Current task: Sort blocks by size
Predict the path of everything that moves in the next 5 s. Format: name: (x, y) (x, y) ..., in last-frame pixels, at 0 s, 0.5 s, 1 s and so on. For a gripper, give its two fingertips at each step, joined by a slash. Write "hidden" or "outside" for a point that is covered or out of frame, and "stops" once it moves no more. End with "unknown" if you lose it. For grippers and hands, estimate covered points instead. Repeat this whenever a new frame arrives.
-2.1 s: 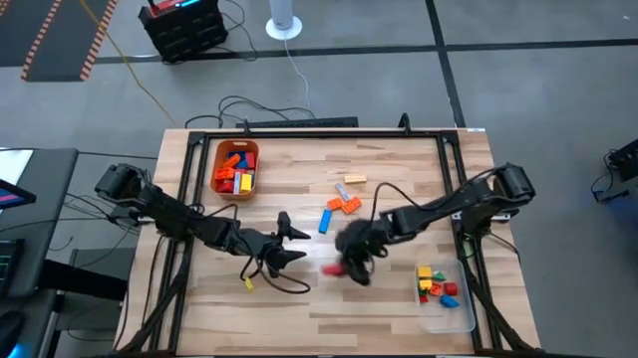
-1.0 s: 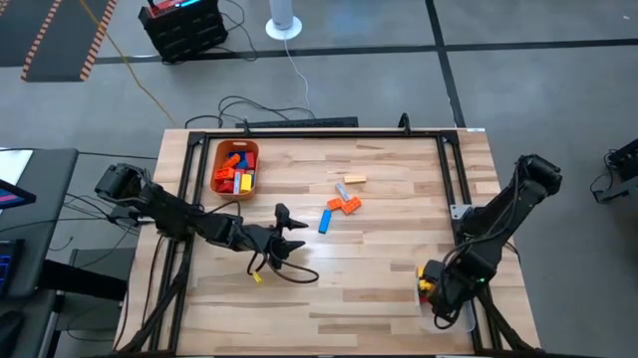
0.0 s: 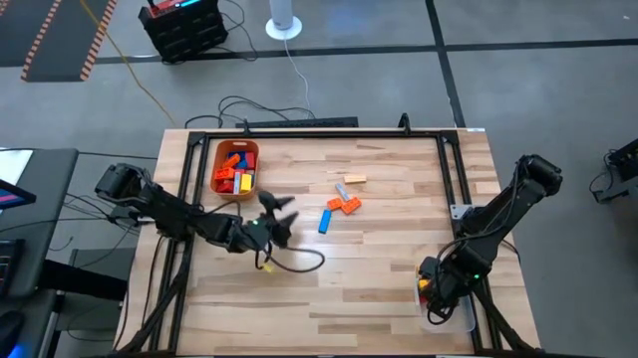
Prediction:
robot's left gripper: (296, 200)/(299, 213) (268, 175)/(277, 189) (261, 172)/(270, 186) (268, 179)/(275, 195) (278, 195)/(284, 211) (306, 213)/(310, 228) (311, 222)/(313, 237) stops
robot's right gripper: (447, 303)/(453, 294) (446, 302)/(452, 293) (446, 302)/(451, 293) (439, 310)/(445, 301) (443, 302)/(450, 293) (445, 299)/(452, 290) (446, 299)/(453, 290) (449, 293)/(454, 283) (455, 282)/(458, 271) (455, 282)/(458, 271) (446, 282)/(450, 271)

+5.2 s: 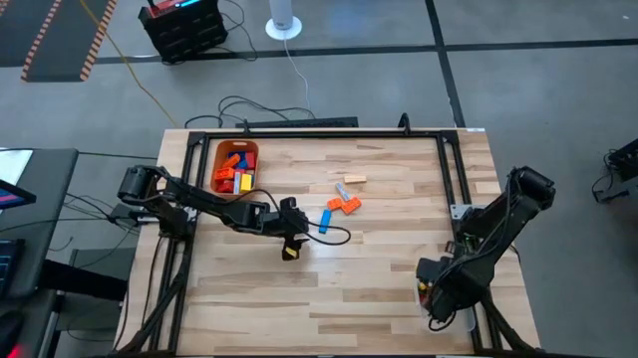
long red block: hidden hidden hidden (338, 256) (334, 252) (314, 228) (274, 189) hidden hidden (233, 162) (233, 162)
robot's left gripper: (308, 224)/(309, 239) (327, 242)/(321, 257) (332, 247)/(328, 257) (334, 256)/(331, 259) (335, 253)/(334, 254) (327, 230)/(326, 232) (260, 172)/(261, 174) (238, 159)/(240, 161) (242, 153)/(249, 163) (297, 188)/(301, 199) (312, 197)/(314, 209)
robot's right gripper: (442, 280)/(445, 269) (373, 273)/(375, 261) (340, 268)/(340, 256) (335, 264)/(335, 253) (333, 262)/(333, 249) (357, 247)/(360, 232) (365, 226)/(371, 212) (353, 225)/(358, 211) (350, 228)/(354, 213) (352, 211)/(356, 196) (355, 216)/(356, 201)

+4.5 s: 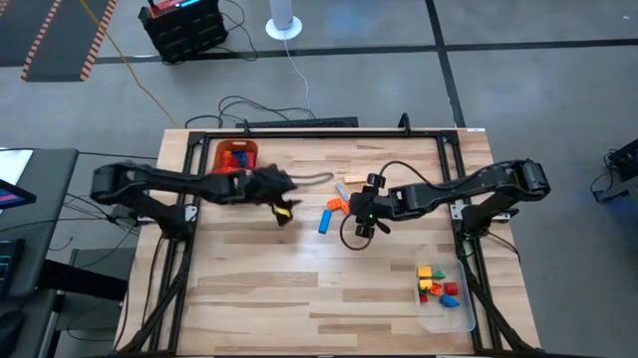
long orange brick: (351, 206) (351, 206) (351, 206) (351, 206) (350, 207) (347, 212) (341, 224) (335, 233) (332, 237) hidden hidden
robot's left gripper: (297, 188)/(301, 199) (312, 197)/(314, 209) (309, 201)/(311, 213) (308, 202)/(310, 213) (304, 203)/(305, 215) (318, 209)/(316, 222) (332, 216)/(330, 227) (337, 233)/(332, 242) (338, 231)/(336, 236) (322, 220)/(321, 224) (233, 165)/(237, 170)
robot's right gripper: (352, 211)/(356, 196) (355, 216)/(356, 201) (353, 207)/(353, 189) (351, 214)/(349, 196) (356, 217)/(354, 202) (348, 219)/(347, 210) (339, 234)/(337, 225) (334, 239)/(333, 229) (331, 245)/(328, 234) (354, 237)/(354, 224) (347, 240)/(350, 225)

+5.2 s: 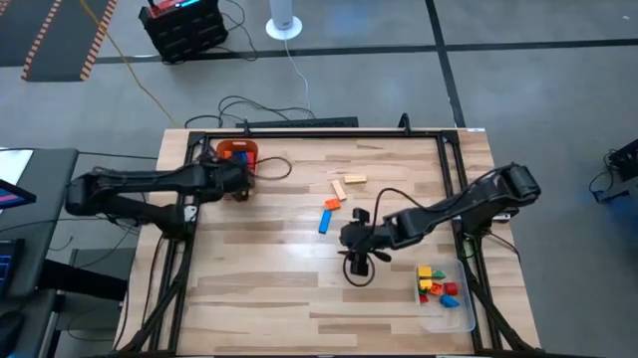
short orange brick: (332, 204) (332, 204) (332, 204) (332, 204) (333, 205) (338, 208) (367, 233) (408, 291) hidden (432, 319) (432, 319)
robot's left gripper: (231, 163)/(234, 167) (236, 156)/(241, 161) (249, 159)/(256, 170) (287, 188)/(290, 202) (287, 190)/(291, 204) (286, 190)/(289, 205) (280, 187)/(284, 201) (284, 192)/(288, 206) (288, 205)/(291, 220) (292, 204)/(294, 219) (287, 205)/(289, 220)
robot's right gripper: (339, 252)/(340, 237) (337, 257)/(338, 242) (336, 237)/(339, 222) (330, 217)/(332, 204) (331, 210)/(331, 197) (334, 211)/(334, 202) (368, 240)/(368, 231) (420, 300)/(425, 289) (437, 293)/(445, 282) (381, 227)/(388, 214) (356, 188)/(362, 177)

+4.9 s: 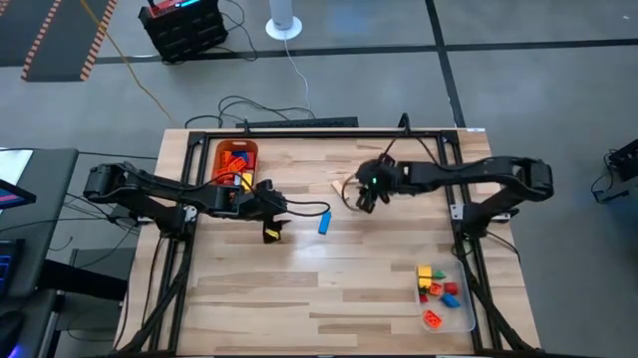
plain wooden block: (355, 179) (355, 179) (358, 182) (364, 188) (365, 199) (339, 228) (318, 235) (305, 238) (304, 238) hidden hidden
robot's left gripper: (288, 205)/(290, 220) (287, 202)/(289, 216) (285, 202)/(288, 216) (292, 206)/(292, 222) (300, 210)/(299, 226) (309, 219)/(306, 234) (310, 230)/(305, 243) (308, 237)/(306, 242) (286, 206)/(286, 208) (239, 168)/(240, 170) (240, 151)/(242, 154)
robot's right gripper: (357, 190)/(363, 179) (352, 188)/(356, 172) (354, 190)/(356, 177) (354, 190)/(355, 183) (370, 201)/(371, 192) (341, 235)/(340, 227) (313, 249)/(311, 241) (305, 245)/(303, 236) (330, 242)/(330, 229) (330, 233)/(331, 220) (330, 239)/(330, 225)

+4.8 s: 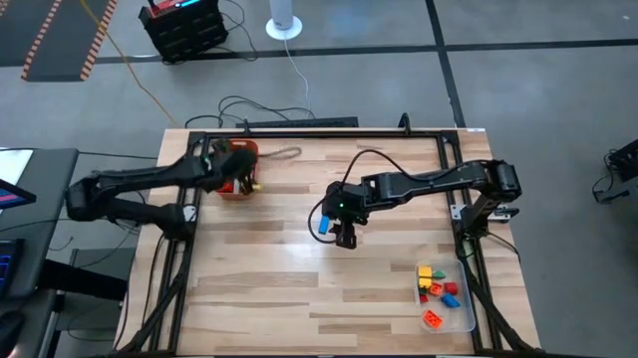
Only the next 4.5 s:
long blue block: (325, 221) (325, 221) (325, 221) (324, 221) (322, 221) (321, 221) (315, 218) (304, 220) (301, 226) (296, 220)
robot's left gripper: (247, 157)/(249, 159) (245, 153)/(249, 158) (261, 159)/(267, 169) (272, 181)/(277, 193) (264, 183)/(269, 195) (263, 184)/(268, 195) (282, 195)/(282, 207) (290, 212)/(288, 223) (302, 223)/(299, 232) (305, 227)/(305, 229)
robot's right gripper: (329, 234)/(330, 221) (331, 241)/(330, 227) (331, 234)/(329, 220) (327, 226)/(320, 212) (332, 221)/(324, 208) (327, 224)/(322, 215) (328, 218)/(326, 210) (308, 227)/(307, 219) (306, 232)/(305, 224) (311, 234)/(310, 224)

